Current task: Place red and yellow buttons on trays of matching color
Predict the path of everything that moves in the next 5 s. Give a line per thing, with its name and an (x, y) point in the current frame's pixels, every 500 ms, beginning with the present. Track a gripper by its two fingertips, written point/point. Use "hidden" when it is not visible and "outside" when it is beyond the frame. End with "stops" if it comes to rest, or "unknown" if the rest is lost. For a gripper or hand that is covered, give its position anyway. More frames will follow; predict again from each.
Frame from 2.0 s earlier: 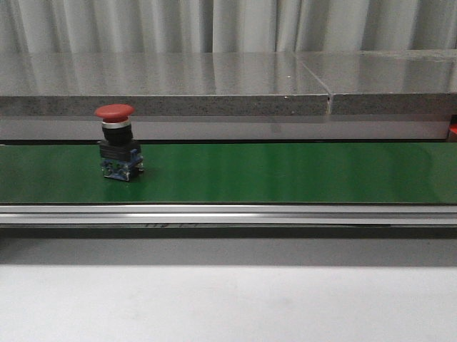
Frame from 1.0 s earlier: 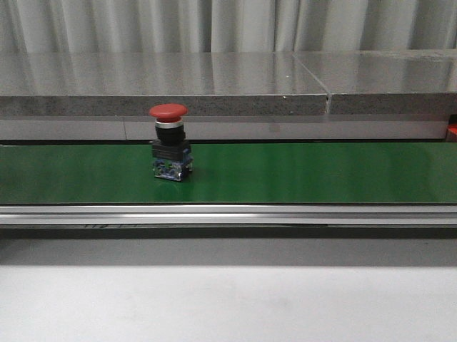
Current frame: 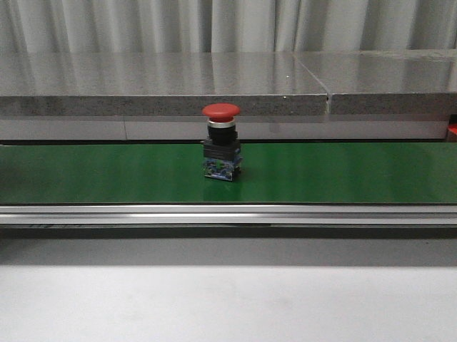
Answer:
red push button: (222, 143) (249, 143) (276, 143) (304, 143) (330, 142) (358, 142) (386, 142) (408, 139) (426, 136) hidden hidden
yellow push button: hidden hidden (15, 144) (40, 144) (65, 143) (91, 143) (117, 143) (143, 143) (170, 143) (197, 142) (225, 142)
robot's right gripper: outside outside outside outside outside outside (447, 99)/outside (409, 119)/(456, 121) (414, 105)/(440, 106) outside outside

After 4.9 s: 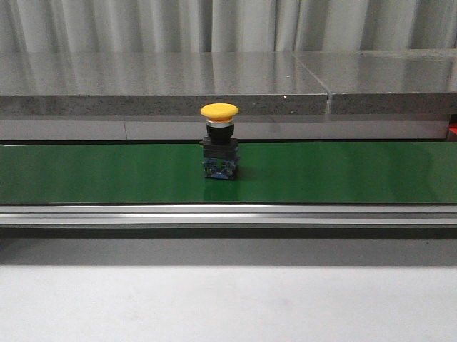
yellow push button: (220, 142) (248, 142) (276, 142) (301, 141) (325, 141) (352, 141) (383, 141) (415, 141) (443, 141) (456, 141) hidden
robot's right gripper: outside outside outside outside outside outside outside outside (441, 118)/outside (444, 135)/outside outside

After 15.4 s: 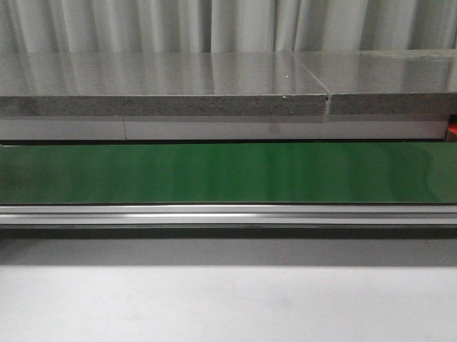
red push button: hidden hidden hidden (1, 142) (12, 142) (37, 141) (65, 140) (90, 140) (116, 140) (142, 140) (168, 140)

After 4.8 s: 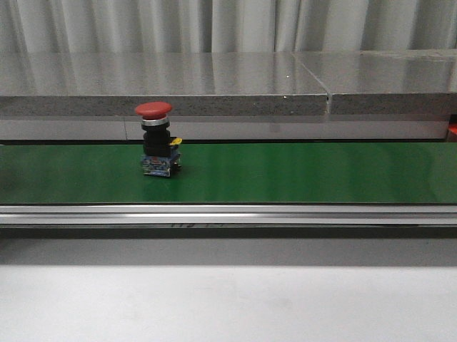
red push button: (158, 140) (185, 140) (211, 140) (238, 140) (263, 140) (291, 139) (320, 139) (347, 139) (375, 139) (410, 104) hidden
yellow push button: hidden hidden (0, 145) (4, 145) (26, 145) (53, 144) (81, 144) (108, 143) (135, 143) (162, 143) (189, 143)
robot's right gripper: outside outside outside outside outside outside outside (406, 107)/outside (375, 121)/(428, 113) (386, 116)/(414, 112) outside

